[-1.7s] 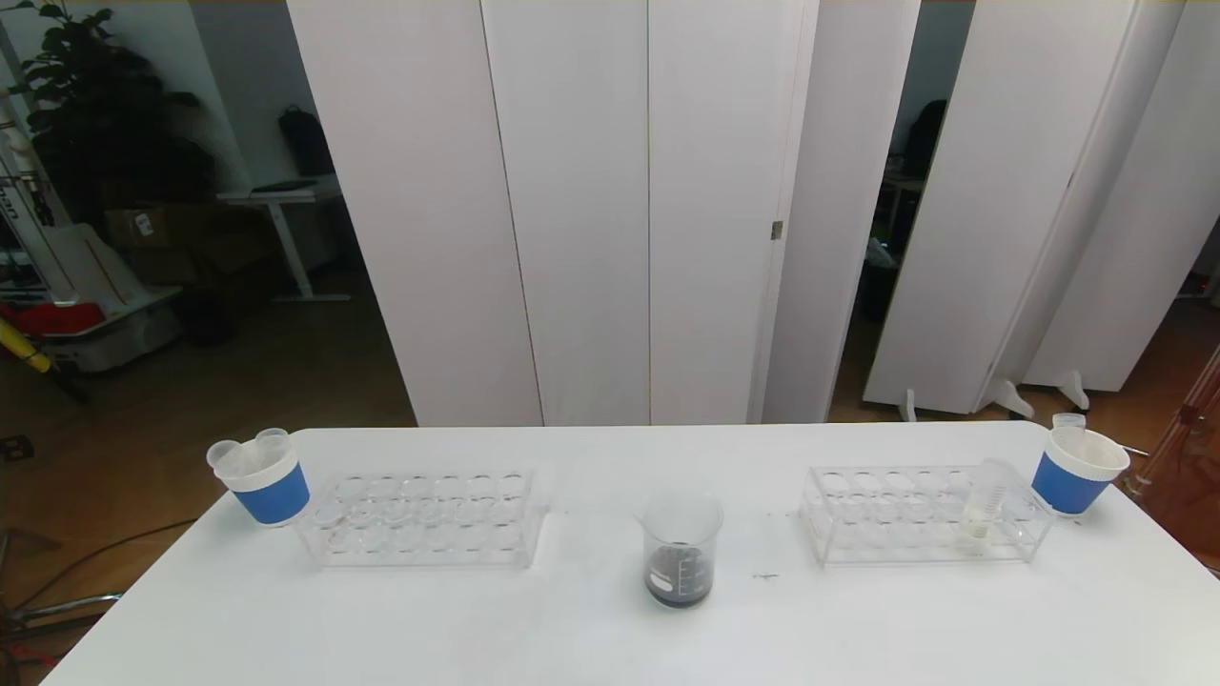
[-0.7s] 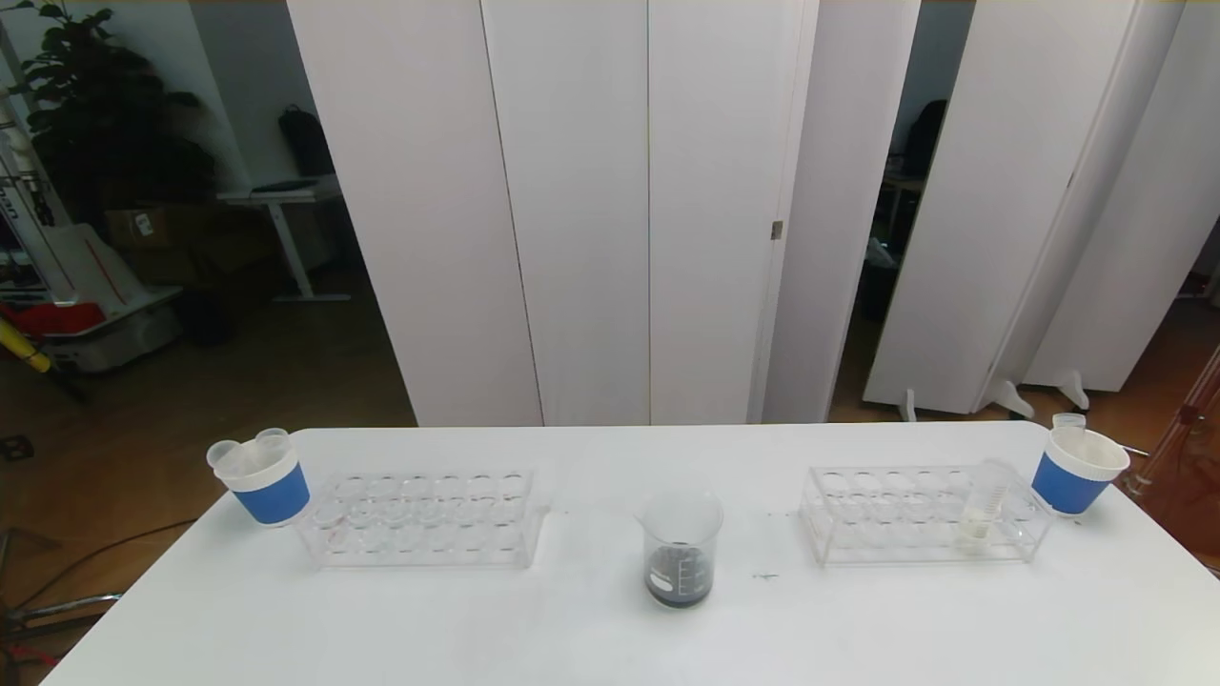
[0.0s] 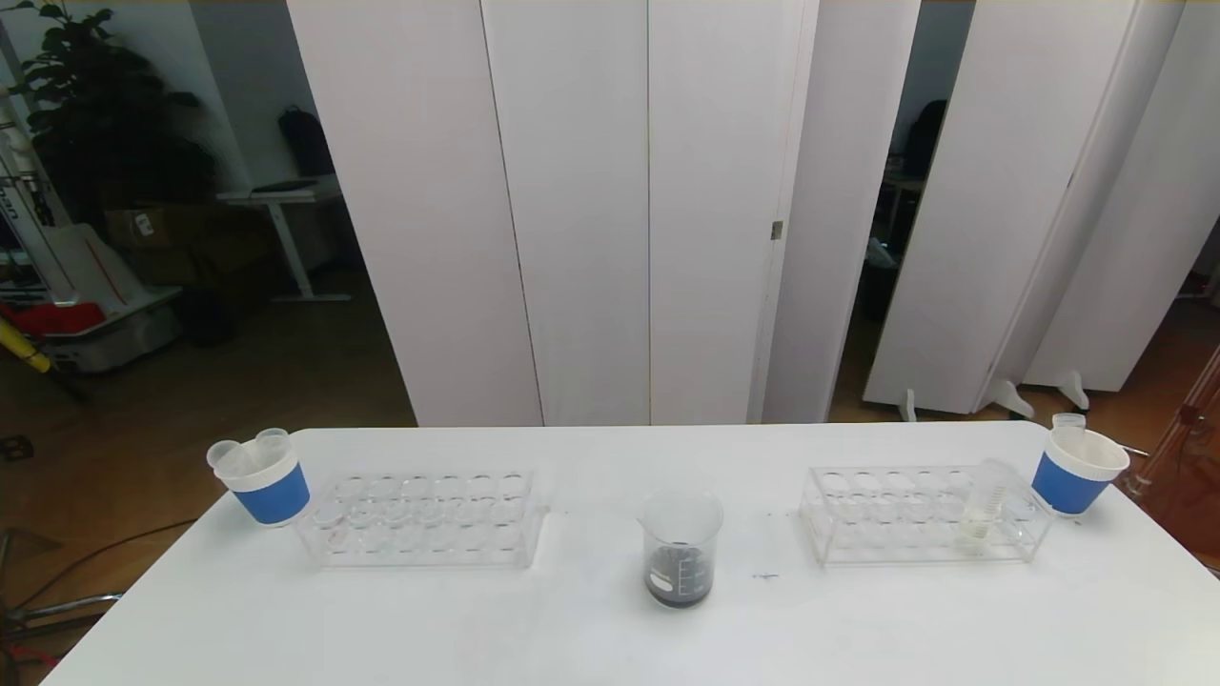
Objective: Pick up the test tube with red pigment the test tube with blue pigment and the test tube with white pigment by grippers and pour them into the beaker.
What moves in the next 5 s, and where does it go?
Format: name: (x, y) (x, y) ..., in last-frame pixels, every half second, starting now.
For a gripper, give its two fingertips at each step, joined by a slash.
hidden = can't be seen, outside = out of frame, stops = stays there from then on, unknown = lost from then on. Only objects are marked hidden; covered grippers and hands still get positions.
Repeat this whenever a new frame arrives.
black robot gripper: outside outside outside (1090, 396)/(1115, 396) (1028, 444)/(1094, 448) (1001, 486)/(1104, 490) (981, 485)/(1083, 486) (960, 478)/(1060, 478) (940, 478)/(1034, 474) (922, 476)/(1016, 470) (923, 472)/(1005, 467)

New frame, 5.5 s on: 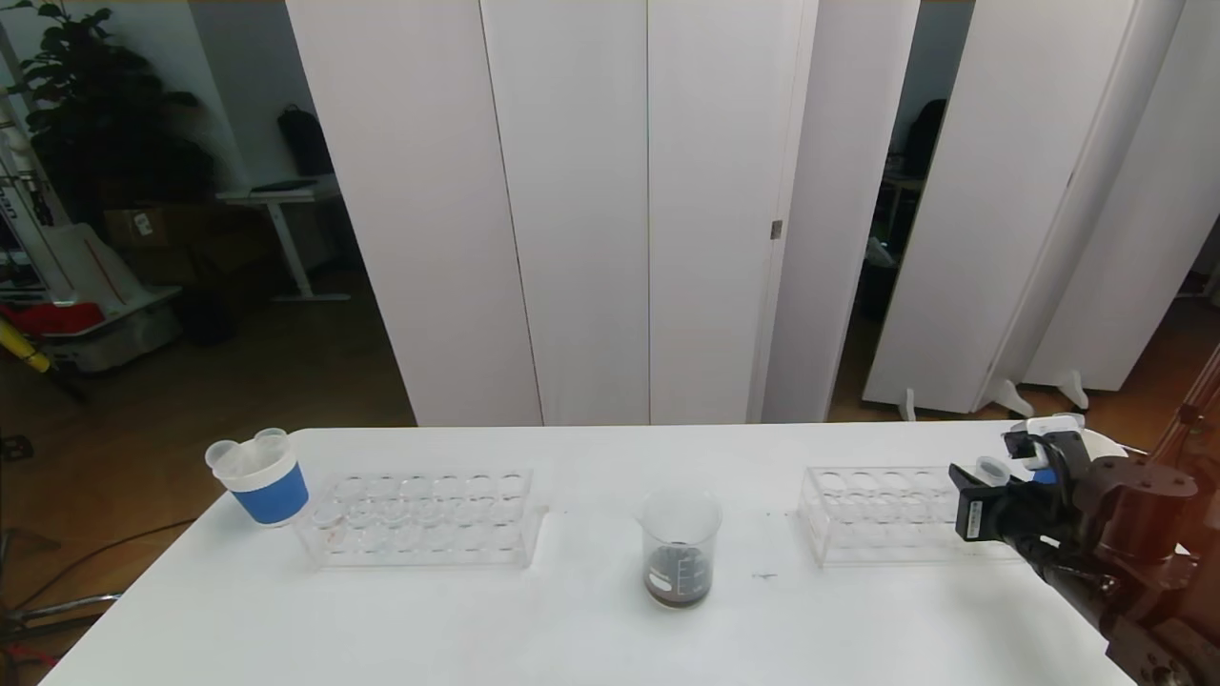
test tube with white pigment: (980, 503) (978, 503) (980, 503) (989, 485) (999, 461) (1008, 408) (997, 349) (902, 318) (838, 327) (776, 339) (732, 361)
black robot gripper: (951, 469)/(991, 467) (940, 471)/(989, 469) (945, 469)/(991, 467) (956, 449)/(1002, 449) (966, 425)/(1010, 427) (972, 377)/(1016, 379) (961, 314)/(1003, 316) (864, 288)/(904, 289) (798, 299)/(839, 298) (735, 313)/(776, 309) (688, 346)/(726, 333)

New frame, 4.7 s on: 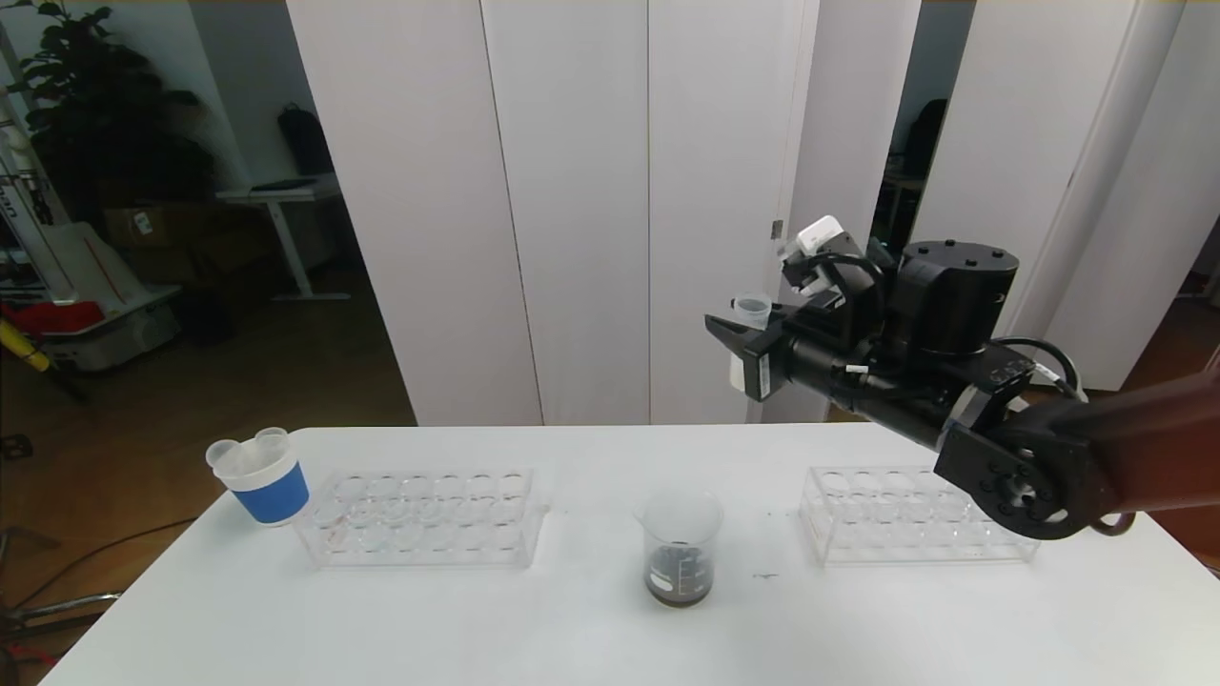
test tube with white pigment: (747, 345) (724, 370) (722, 374) (714, 378) (700, 383) (696, 380) (693, 376) stops
black robot gripper: (705, 320)/(747, 314) (678, 361)/(711, 343) (674, 376)/(691, 342) (670, 383)/(682, 345) (658, 389)/(667, 351) (654, 389)/(661, 352) stops

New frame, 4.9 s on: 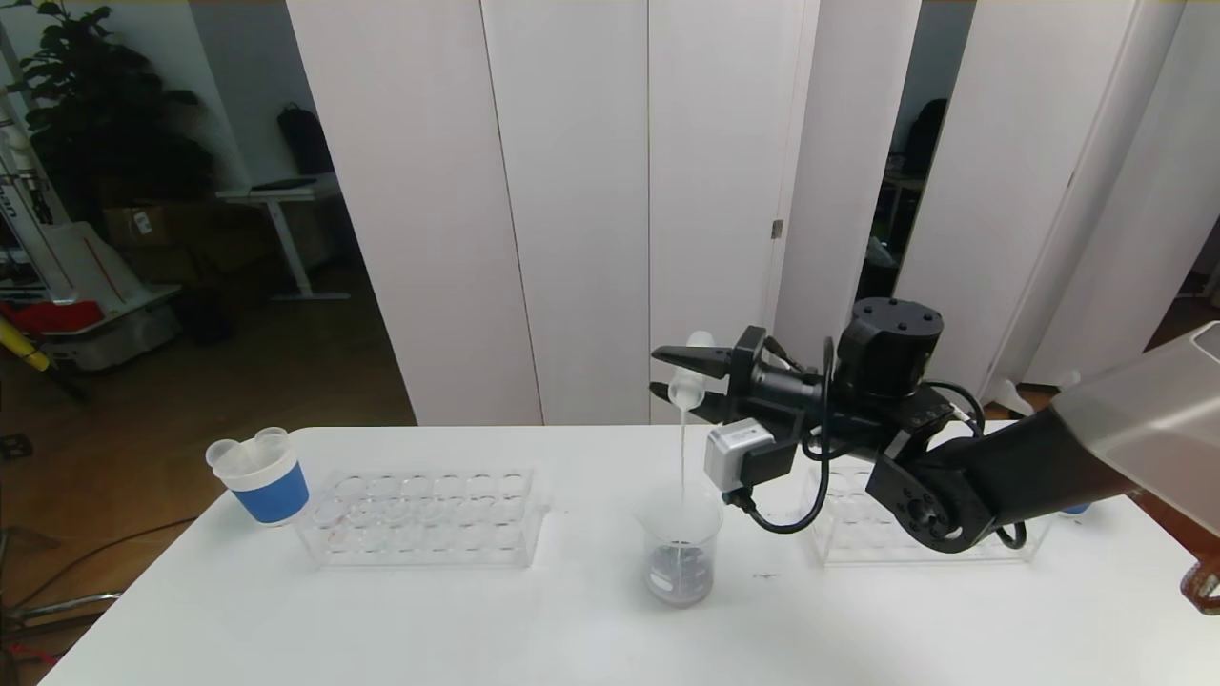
test tube with white pigment: (692, 370) (692, 368) (692, 366) (692, 363) (692, 359) (690, 355) (714, 335) (749, 328) (780, 355) (803, 373) (880, 347)
black robot gripper: (650, 385)/(652, 353) (650, 383)/(652, 351) (650, 383)/(652, 351) (649, 380)/(650, 348) (648, 376)/(649, 346) (648, 372)/(648, 341) (669, 345)/(675, 308) (705, 328)/(724, 295) (739, 337)/(772, 321) (764, 349)/(804, 343) (842, 313)/(886, 314)

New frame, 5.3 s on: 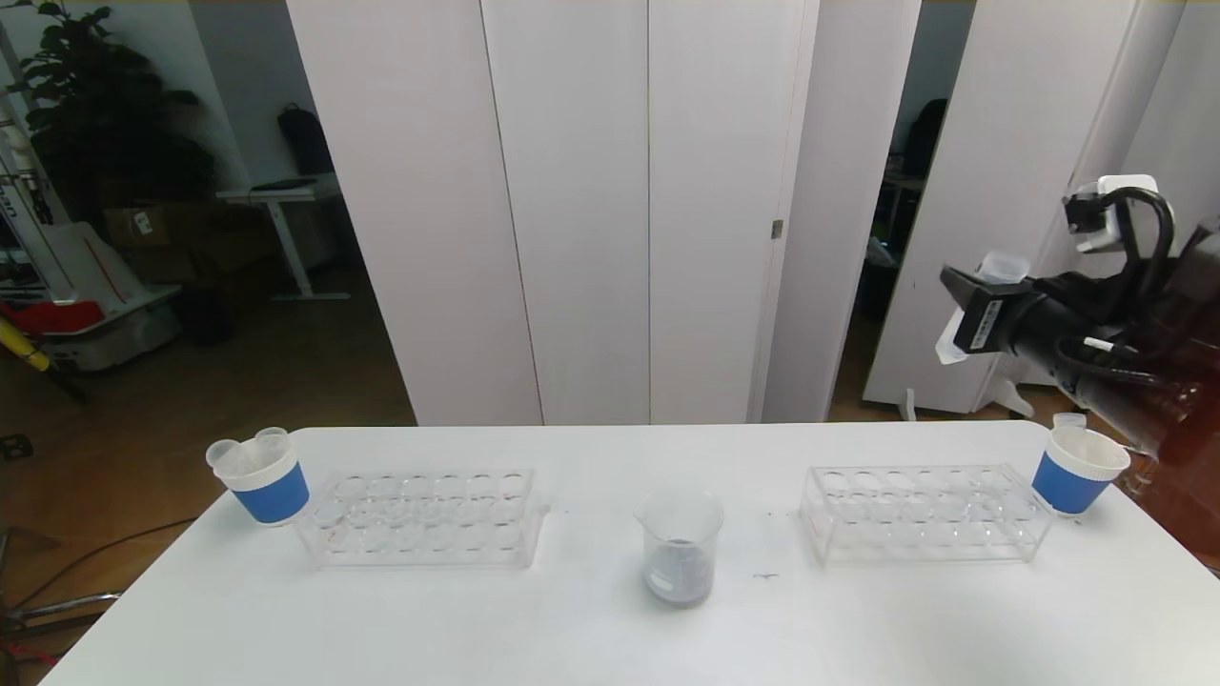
test tube with white pigment: (978, 309) (1166, 309) (1190, 353) (1153, 395) (1123, 428) (1109, 436) stops
black robot gripper: (942, 272)/(986, 274) (1137, 271)/(1184, 274) (1164, 320)/(1211, 324) (1126, 365)/(1173, 368) (1097, 394)/(1142, 396) (1075, 395)/(1120, 397) (1056, 396)/(1103, 396) (1051, 377)/(1126, 388) (1070, 337)/(1167, 356) (1104, 271)/(1201, 288) (1149, 210)/(1218, 225)

